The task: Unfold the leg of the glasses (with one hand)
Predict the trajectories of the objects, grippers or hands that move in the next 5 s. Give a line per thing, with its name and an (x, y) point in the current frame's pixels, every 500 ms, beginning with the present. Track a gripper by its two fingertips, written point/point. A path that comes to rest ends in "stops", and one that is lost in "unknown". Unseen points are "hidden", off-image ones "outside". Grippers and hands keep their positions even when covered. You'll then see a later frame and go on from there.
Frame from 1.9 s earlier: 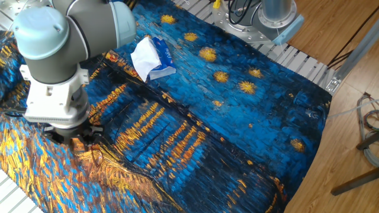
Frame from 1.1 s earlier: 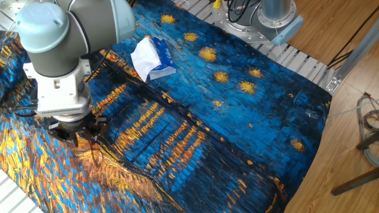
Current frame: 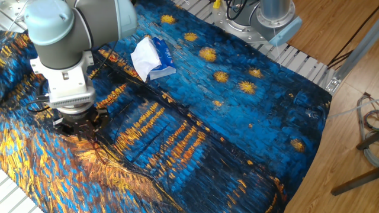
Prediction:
thin-framed glasses: (97, 147) (97, 147) (97, 147) (97, 147) (97, 147) (95, 148) (93, 148) (92, 149) (90, 146) (86, 140) (85, 132)
gripper: (94, 135)/(80, 138) (97, 137)/(84, 140) (98, 139)/(87, 141) (98, 141)/(88, 143) (97, 143)/(88, 145) (93, 143)/(90, 144) (90, 142)/(89, 143) (88, 143)/(88, 143) (86, 140)/(85, 140) (82, 131)/(81, 131) (81, 121)/(80, 121)

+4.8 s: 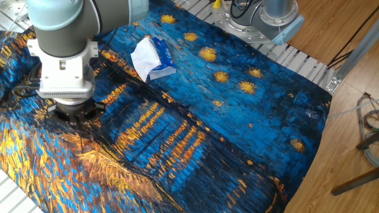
thin-framed glasses: (84, 134) (87, 128) (91, 122) (92, 117) (92, 114) (92, 114) (92, 117) (93, 122) (94, 128) hidden (101, 144)
gripper: (81, 127)/(80, 127) (82, 118)/(82, 118) (88, 112)/(87, 112) (87, 105)/(87, 105) (84, 96)/(84, 96) (84, 92)/(84, 92) (85, 94)/(84, 94) (87, 101)/(86, 101) (90, 108)/(87, 108) (92, 117)/(89, 116) (91, 124)/(90, 124)

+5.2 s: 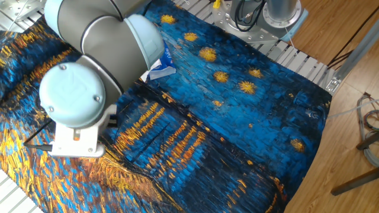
gripper: (92, 124)/(90, 124) (99, 125)/(89, 125) (100, 124)/(89, 123) (98, 118)/(86, 117) (95, 113)/(86, 113) (87, 110)/(86, 110) (82, 123)/(82, 123) (83, 136)/(82, 136) (83, 139)/(83, 139) (85, 138)/(85, 138) (89, 133)/(88, 133)

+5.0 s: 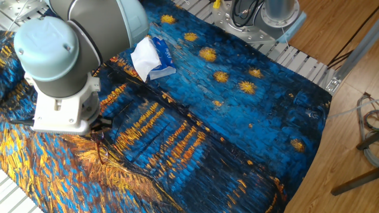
thin-framed glasses: (101, 146) (101, 146) (101, 146) (101, 146) (101, 146) (101, 146) (105, 142) (104, 141) (106, 134) stops
gripper: (89, 133)/(88, 133) (91, 127)/(91, 127) (91, 120)/(91, 120) (90, 124)/(90, 124) (92, 130)/(91, 130) (92, 130)/(91, 130) (96, 125)/(96, 125) (93, 117)/(93, 117) (89, 110)/(88, 110) (88, 110)/(88, 110) (98, 114)/(97, 114)

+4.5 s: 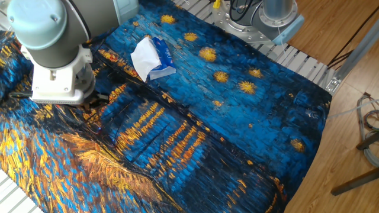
gripper: (88, 110)/(88, 110) (97, 114)/(97, 114) (107, 116)/(107, 116) (113, 118)/(113, 118) (106, 117)/(106, 117) (94, 115)/(94, 115) (94, 113)/(94, 113) (101, 113)/(101, 112) (115, 111)/(115, 111) (123, 112)/(123, 112) (122, 114)/(121, 114)

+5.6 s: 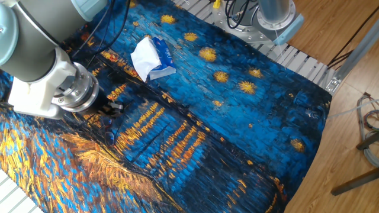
gripper: (115, 115)/(114, 115) (114, 116)/(105, 115) (114, 114)/(101, 113) (113, 115)/(100, 113) (112, 114)/(101, 113) (111, 112)/(104, 112) (110, 111)/(106, 111) (110, 112)/(106, 112) (107, 110)/(104, 110) stops

